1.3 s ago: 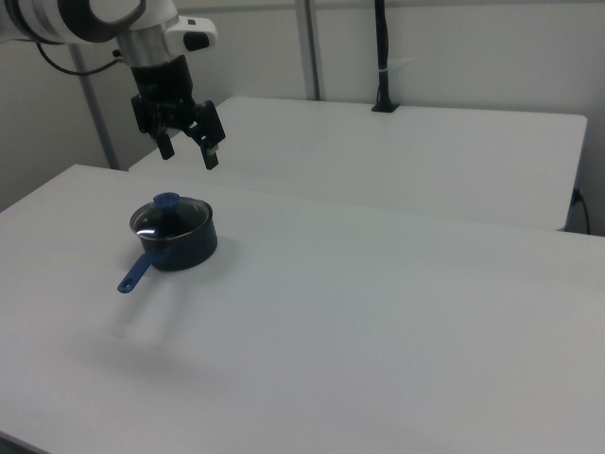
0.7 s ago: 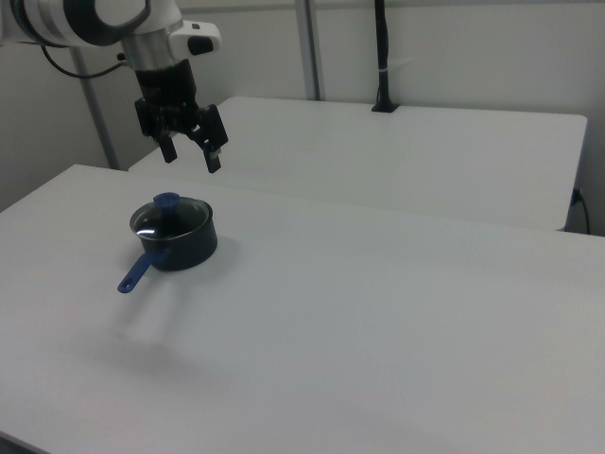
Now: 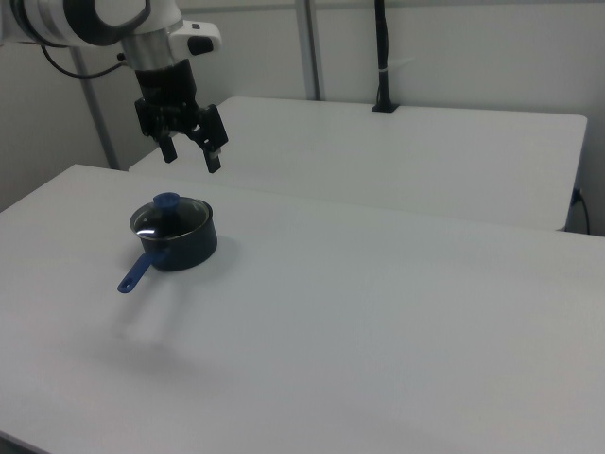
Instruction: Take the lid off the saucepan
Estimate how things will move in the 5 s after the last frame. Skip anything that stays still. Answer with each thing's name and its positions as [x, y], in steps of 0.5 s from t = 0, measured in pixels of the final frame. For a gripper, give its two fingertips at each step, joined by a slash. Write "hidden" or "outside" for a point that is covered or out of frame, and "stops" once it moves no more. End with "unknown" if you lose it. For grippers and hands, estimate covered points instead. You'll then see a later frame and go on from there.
gripper: [215, 170]/[175, 161] [215, 170]/[175, 161] [222, 167]/[182, 159] [224, 169]/[182, 162] [209, 163]/[166, 159] [210, 178]/[169, 169] [216, 177]/[179, 166] [221, 170]/[188, 158] [185, 191]/[168, 170] [164, 211]/[156, 188] [163, 209]/[161, 183]

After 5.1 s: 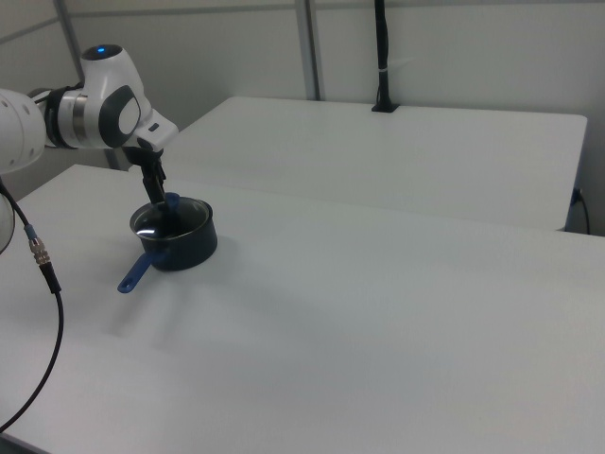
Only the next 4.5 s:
glass lid with blue knob: [170, 216] [170, 216] [175, 206] [181, 197] [203, 229] [230, 278] [252, 318] [259, 321] stops
gripper: [165, 208]/[162, 181] [176, 218]/[172, 194] [176, 214]/[173, 198] [187, 192]/[182, 176] [203, 206]/[189, 197] [249, 273]/[229, 265] [260, 307]/[239, 298] [273, 314]/[240, 300] [280, 249]/[250, 234] [231, 171]/[202, 153]

